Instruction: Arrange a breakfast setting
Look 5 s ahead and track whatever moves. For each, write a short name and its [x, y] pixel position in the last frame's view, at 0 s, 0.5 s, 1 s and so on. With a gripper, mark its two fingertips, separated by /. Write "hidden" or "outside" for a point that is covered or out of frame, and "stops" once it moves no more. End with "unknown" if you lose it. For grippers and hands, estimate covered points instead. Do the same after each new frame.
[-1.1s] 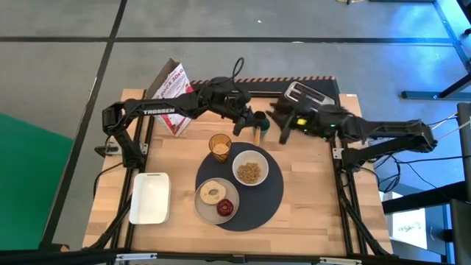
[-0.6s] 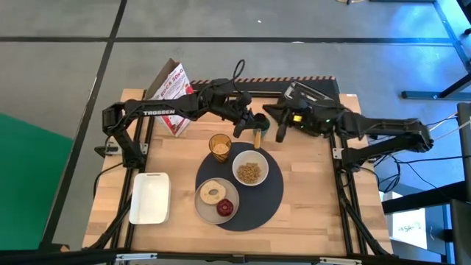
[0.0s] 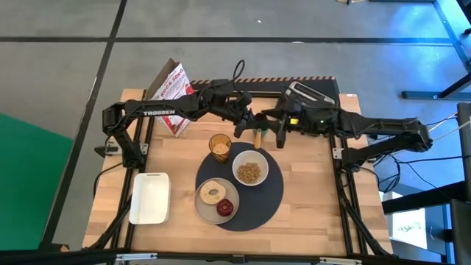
spoon with wooden handle: [258, 133] [263, 140] [278, 174] [275, 182] [272, 188] stops
robot's left gripper: [265, 126]/[265, 126] [264, 127]/[263, 129] [257, 110]/[257, 115] [257, 112]/[257, 117] [256, 112]/[257, 118] [255, 113]/[255, 118] [235, 87]/[235, 95] [219, 108]/[219, 108] [201, 129]/[201, 130] [191, 137]/[191, 137] [189, 141]/[189, 141]
robot's right gripper: [259, 120]/[262, 112] [264, 118]/[264, 118] [276, 151]/[276, 151] [276, 165]/[276, 165] [271, 169]/[271, 169] [269, 164]/[272, 162] [273, 146]/[273, 144] [299, 113]/[299, 113] [311, 122]/[311, 122] [313, 135]/[313, 135] [305, 139]/[305, 139]

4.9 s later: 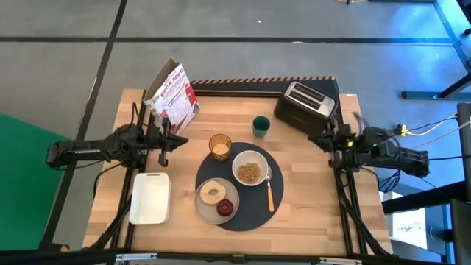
robot's right gripper: [308, 137]/[308, 137] [298, 147]/[298, 147] [295, 152]/[295, 152] stops

